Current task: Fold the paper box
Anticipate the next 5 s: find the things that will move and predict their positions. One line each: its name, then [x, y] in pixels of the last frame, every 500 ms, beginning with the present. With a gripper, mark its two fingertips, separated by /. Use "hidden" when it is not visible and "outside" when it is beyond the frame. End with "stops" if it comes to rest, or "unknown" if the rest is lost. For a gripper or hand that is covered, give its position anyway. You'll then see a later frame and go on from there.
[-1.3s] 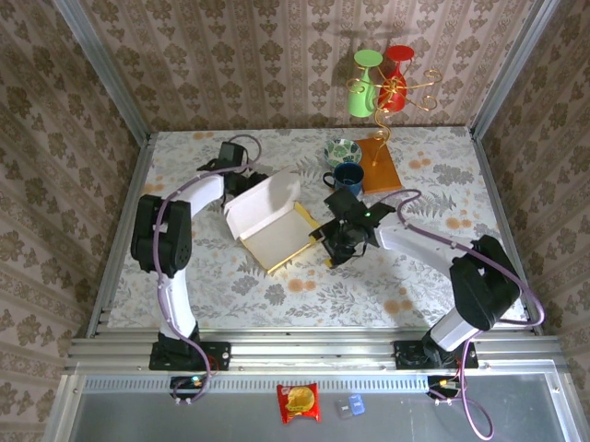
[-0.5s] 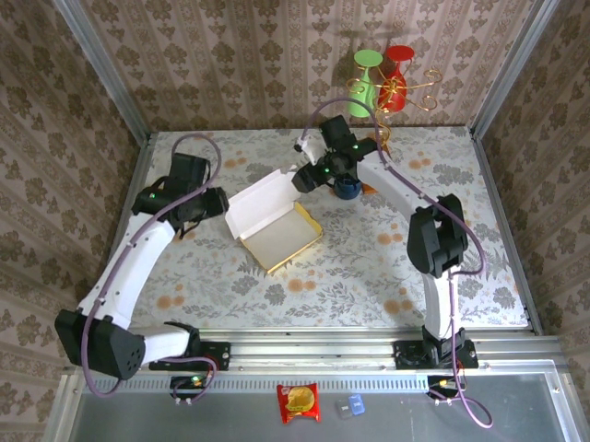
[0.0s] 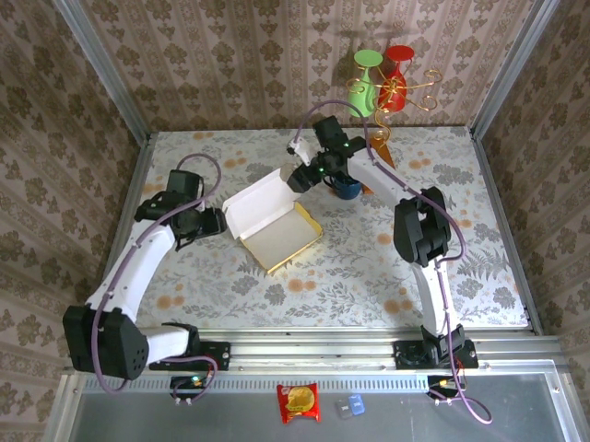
yellow paper box: [273, 222] [272, 220] [272, 218] [271, 215] [272, 202] [276, 202] [282, 215] [287, 226] stops
robot's left gripper: [205, 229]/[221, 225] [216, 224]/[229, 221] [223, 213]/[223, 213] [226, 205]/[227, 204] [235, 184]/[236, 184] [239, 187]/[239, 187] [245, 204]/[246, 204] [250, 214]/[251, 214] [246, 214]/[247, 214] [247, 213]/[248, 213] [251, 208]/[252, 208]
robot's right gripper: [290, 184]/[301, 172] [289, 177]/[294, 171] [290, 180]/[292, 178] [296, 177]/[297, 177] [303, 172]/[303, 172] [305, 174]/[305, 174] [311, 190]/[312, 190] [313, 202]/[323, 201] [310, 216]/[331, 219] [331, 185]/[351, 197] [316, 185]/[331, 194]

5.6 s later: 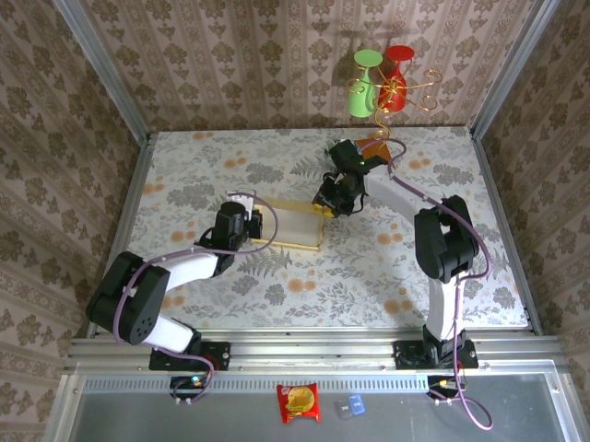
yellow paper box: [289, 225] [289, 224] [289, 224] [289, 224] [289, 225] [289, 226] [291, 229] [293, 232] [295, 236] [299, 238] [300, 239]
robot's left gripper: [255, 209]/[255, 210] [243, 214]/[261, 214] [215, 197]/[235, 188] [238, 196]/[257, 192] [244, 217]/[261, 215] [248, 219]/[262, 218] [251, 223]/[262, 221] [255, 226]/[264, 224] [262, 234]/[268, 233] [266, 237]/[270, 237] [269, 237]/[270, 237]
robot's right gripper: [316, 207]/[323, 212] [317, 210]/[323, 215] [317, 210]/[324, 215] [316, 211]/[328, 218] [317, 215]/[331, 223] [318, 223]/[331, 229] [318, 227]/[326, 231] [318, 228]/[324, 230] [325, 234]/[329, 236] [326, 236]/[337, 240] [327, 234]/[343, 243]

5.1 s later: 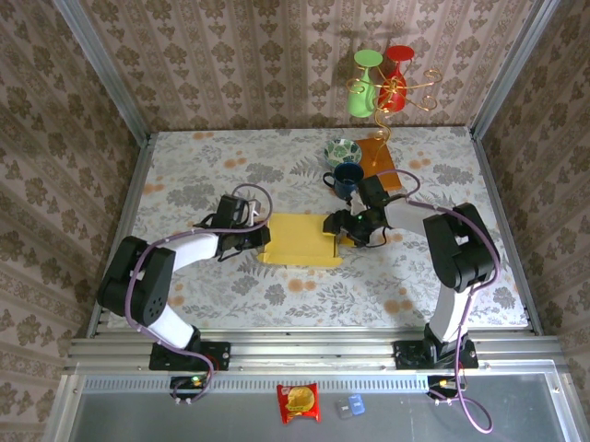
yellow paper box: [300, 239] [292, 233] [286, 225] [287, 220] [295, 227] [305, 242] [313, 248] [317, 242] stops
robot's left gripper: [268, 236]/[269, 236] [259, 233]/[260, 233] [254, 230]/[256, 229] [246, 216]/[257, 213] [265, 217]/[278, 236] [279, 234]/[285, 260] [288, 245]/[290, 260] [291, 242]/[293, 252] stops
robot's right gripper: [324, 233]/[340, 241] [307, 232]/[320, 240] [294, 225]/[305, 234] [293, 214]/[298, 221] [319, 227]/[321, 237] [326, 240]/[328, 251] [331, 244]/[333, 256] [348, 235]/[349, 257] [356, 235]/[361, 253] [321, 228]/[329, 242] [317, 229]/[323, 240]

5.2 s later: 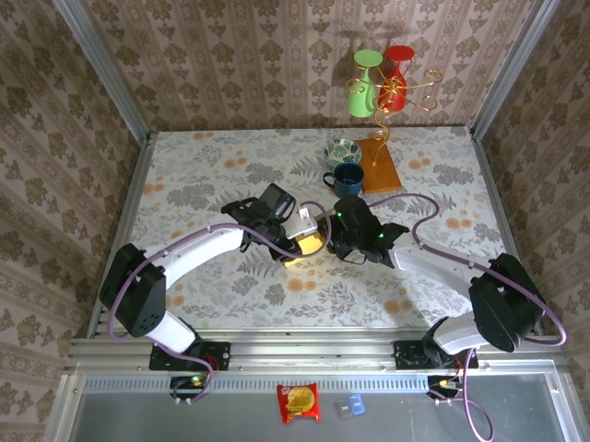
yellow paper box: [316, 239] [321, 239] [311, 246] [301, 252] stops
robot's left gripper: [291, 238]/[297, 252] [295, 240]/[299, 248] [276, 246]/[279, 255] [274, 252]/[275, 261] [274, 253]/[275, 262] [274, 253]/[275, 262] [274, 252]/[275, 261] [274, 252]/[275, 261] [274, 252]/[275, 261] stops
robot's right gripper: [316, 230]/[321, 238] [323, 227]/[333, 240] [356, 222]/[367, 223] [336, 224]/[349, 219] [333, 231]/[342, 225] [333, 232]/[340, 228] [336, 235]/[345, 230] [338, 236]/[344, 233] [337, 230]/[343, 227] [339, 230]/[339, 230] [338, 225]/[339, 224]

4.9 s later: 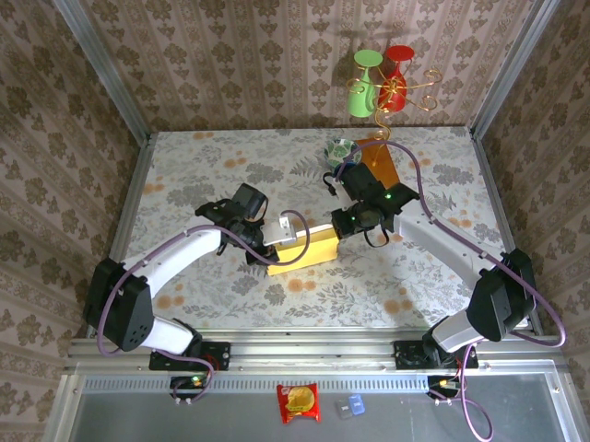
robot's left gripper: [276, 249]/[277, 257] [276, 248]/[278, 256] [275, 235]/[280, 250] [271, 232]/[280, 248] [259, 222]/[269, 230] [249, 226]/[259, 232] [250, 227]/[260, 233] [256, 229]/[260, 232] [259, 228]/[260, 229] stops

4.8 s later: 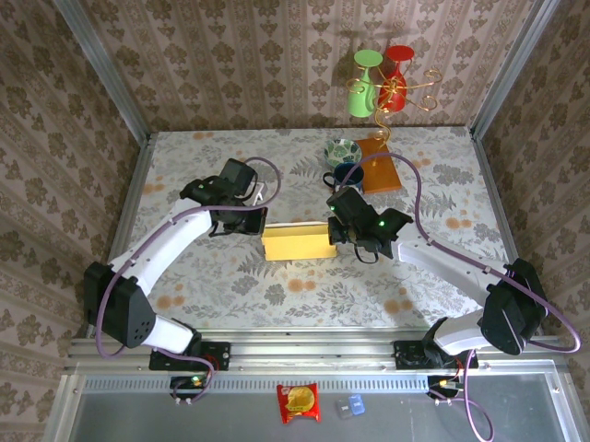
yellow paper box: [299, 241] [299, 241] [300, 241] [303, 242] [305, 242] [306, 242] [305, 242] [305, 243] [307, 246] [310, 252] [314, 258]
robot's left gripper: [260, 228]/[261, 228] [261, 228]/[262, 228] [262, 229]/[262, 229] [263, 233]/[263, 233] [264, 234]/[265, 234] [265, 234]/[265, 235] [248, 230]/[260, 227] [257, 236]/[265, 230] [262, 240]/[267, 236] [267, 243]/[270, 242] [269, 282]/[277, 282]
robot's right gripper: [338, 225]/[339, 225] [338, 225]/[338, 225] [337, 226]/[338, 226] [336, 233]/[347, 233] [336, 221]/[344, 242] [337, 225]/[340, 239] [339, 228]/[340, 238] [339, 230]/[340, 238] [339, 231]/[341, 239] [341, 234]/[343, 241] [350, 276]/[361, 289]

